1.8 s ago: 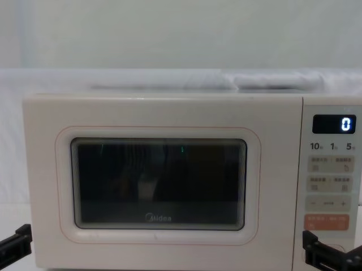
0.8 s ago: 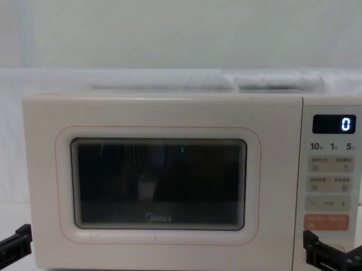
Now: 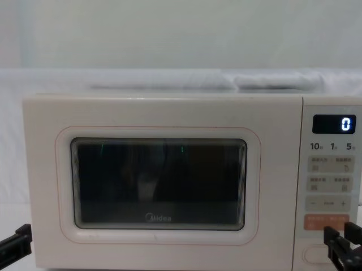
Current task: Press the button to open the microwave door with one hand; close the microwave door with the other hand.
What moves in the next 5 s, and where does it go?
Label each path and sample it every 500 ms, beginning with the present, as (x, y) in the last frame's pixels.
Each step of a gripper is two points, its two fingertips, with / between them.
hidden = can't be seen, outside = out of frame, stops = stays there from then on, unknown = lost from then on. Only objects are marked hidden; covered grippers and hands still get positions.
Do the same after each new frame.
right gripper: (327, 234)/(347, 230) (332, 233)/(346, 231) (338, 233)/(344, 231) (333, 233)/(339, 232) (328, 236)/(333, 235) (321, 246)/(327, 245) (316, 254)/(322, 253) (318, 257)/(325, 256) (317, 258)/(324, 257) (319, 257)/(325, 257) (323, 256)/(329, 256)

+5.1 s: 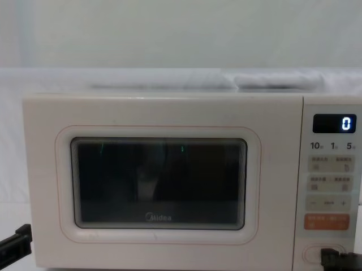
microwave door: (163, 183) (163, 183) (161, 182) (133, 188) (100, 192) (61, 194) (37, 194) stops
right gripper: (324, 256)/(330, 256) (323, 256)/(329, 255) (318, 252)/(325, 251) (317, 251)/(324, 251) (320, 250)/(327, 250) (330, 249)/(336, 248) (335, 248)/(342, 247) outside outside outside outside

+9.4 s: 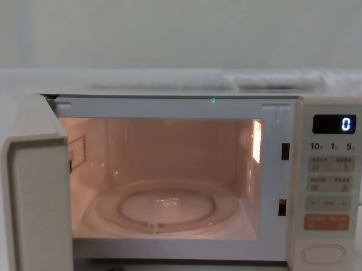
microwave door: (37, 194) (38, 195) (50, 194) (78, 193) (106, 192) (135, 191) (150, 189) (165, 187) (167, 185) (167, 183) (166, 182)
left gripper: outside outside outside (48, 189)/(55, 193) (95, 177)/(102, 181) (143, 165)/(149, 169) (189, 153)/(195, 155) (236, 140)/(242, 142) (247, 126)/(252, 127) (252, 124)/(257, 125) (261, 126)/(266, 127)

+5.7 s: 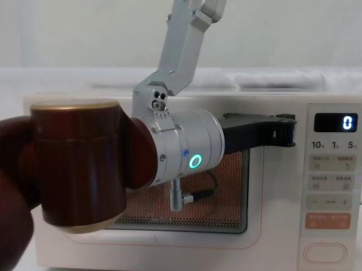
left gripper: (288, 121)/(294, 123) (288, 123)/(294, 125) (285, 123)/(290, 125) (259, 129)/(265, 130) (220, 138)/(226, 140) (182, 147)/(187, 149) (75, 192)/(81, 193) outside outside outside outside

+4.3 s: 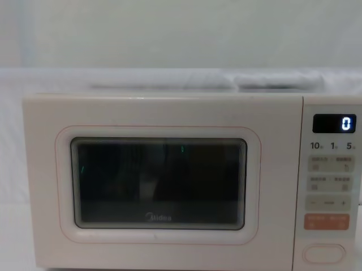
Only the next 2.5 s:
left gripper: outside outside outside (0, 241)/(5, 243) (0, 236)/(19, 241) (0, 235)/(29, 241)

